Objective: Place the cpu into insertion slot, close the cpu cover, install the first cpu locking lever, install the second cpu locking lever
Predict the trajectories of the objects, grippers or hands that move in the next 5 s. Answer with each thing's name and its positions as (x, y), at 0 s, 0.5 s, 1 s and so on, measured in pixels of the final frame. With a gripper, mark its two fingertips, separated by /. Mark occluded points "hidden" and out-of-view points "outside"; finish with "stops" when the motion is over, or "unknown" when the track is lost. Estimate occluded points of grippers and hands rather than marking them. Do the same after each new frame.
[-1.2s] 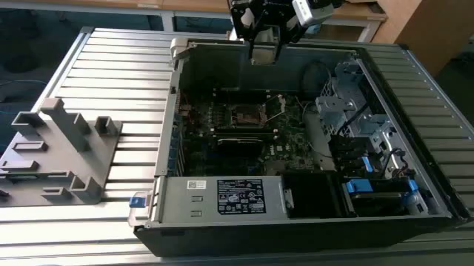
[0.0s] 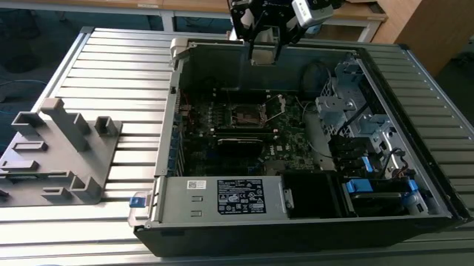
square silver CPU: (263, 57) (263, 58) (262, 59) (262, 60) (262, 62) (260, 64) (259, 67) (257, 70) (257, 72) (256, 75) (255, 77)
gripper: (272, 62)/(251, 62) (272, 63)/(251, 62) (271, 63)/(250, 63) (271, 64)/(250, 64) (271, 66)/(250, 65) (271, 69)/(250, 68) (269, 72)/(249, 71) (266, 75)/(246, 74) (265, 78)/(245, 78) stops

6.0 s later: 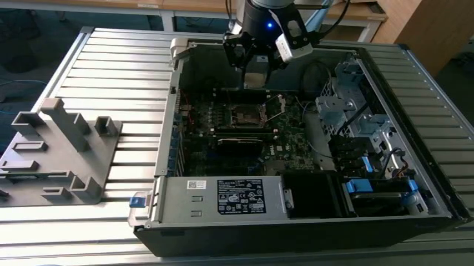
square silver CPU: (255, 80) (254, 81) (254, 84) (253, 86) (253, 87) (253, 88) (252, 91) (252, 93) (252, 95) stops
gripper: (264, 83)/(245, 83) (264, 84)/(245, 84) (263, 87)/(244, 87) (263, 89)/(244, 88) (263, 88)/(244, 88) (262, 89)/(244, 89) (262, 91)/(243, 91) (261, 94)/(243, 94) (261, 95)/(243, 95) (261, 97)/(243, 97) (261, 99)/(243, 99)

